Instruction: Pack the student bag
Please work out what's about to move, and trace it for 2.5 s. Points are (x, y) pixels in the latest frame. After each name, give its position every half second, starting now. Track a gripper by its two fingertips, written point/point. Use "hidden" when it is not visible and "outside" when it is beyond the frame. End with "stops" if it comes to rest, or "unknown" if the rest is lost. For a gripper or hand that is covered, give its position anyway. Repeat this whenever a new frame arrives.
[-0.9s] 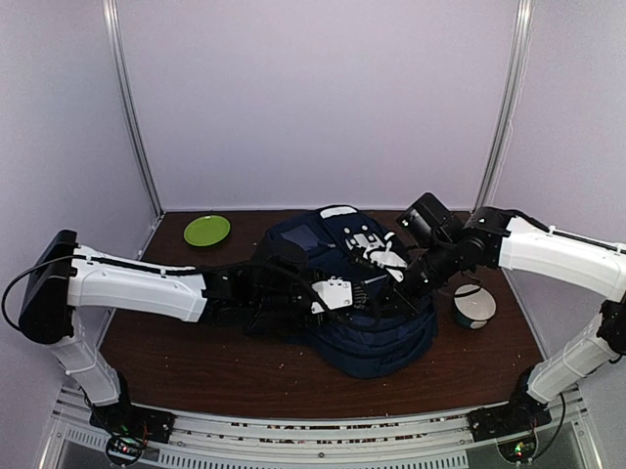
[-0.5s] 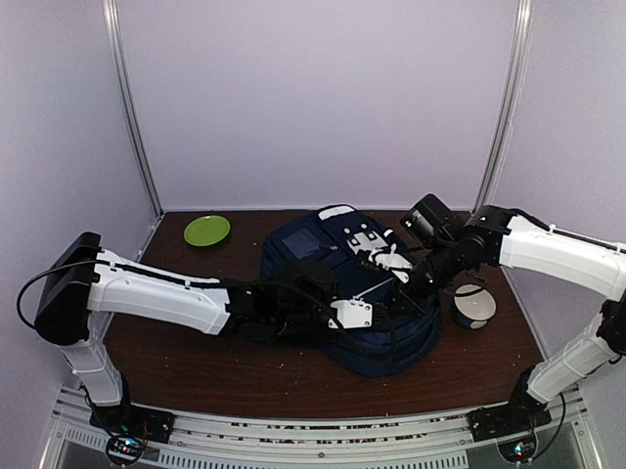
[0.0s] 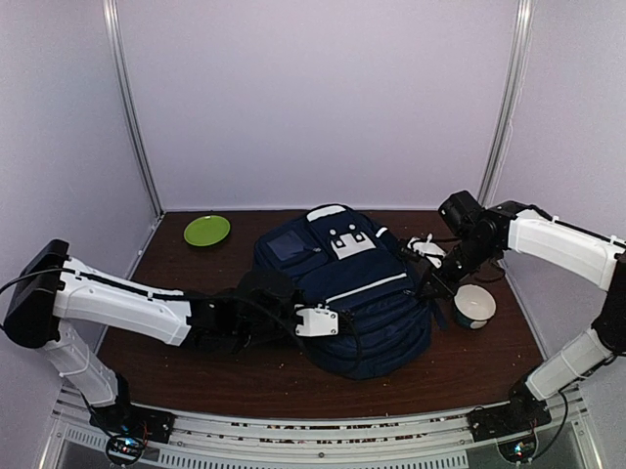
navy blue backpack: (345, 289) (329, 283) (330, 286) (330, 288) (325, 287) (320, 287)
left gripper: (330, 340)/(332, 333) (286, 314)/(288, 307) (315, 311)/(316, 302) (362, 323)/(364, 315) (349, 323)/(351, 315) (334, 322)/(336, 314)
right gripper: (415, 292)/(419, 296) (406, 272)/(410, 276) (404, 280)/(408, 284) (407, 283)/(411, 287) (409, 264)/(413, 268) (411, 243)/(415, 248)

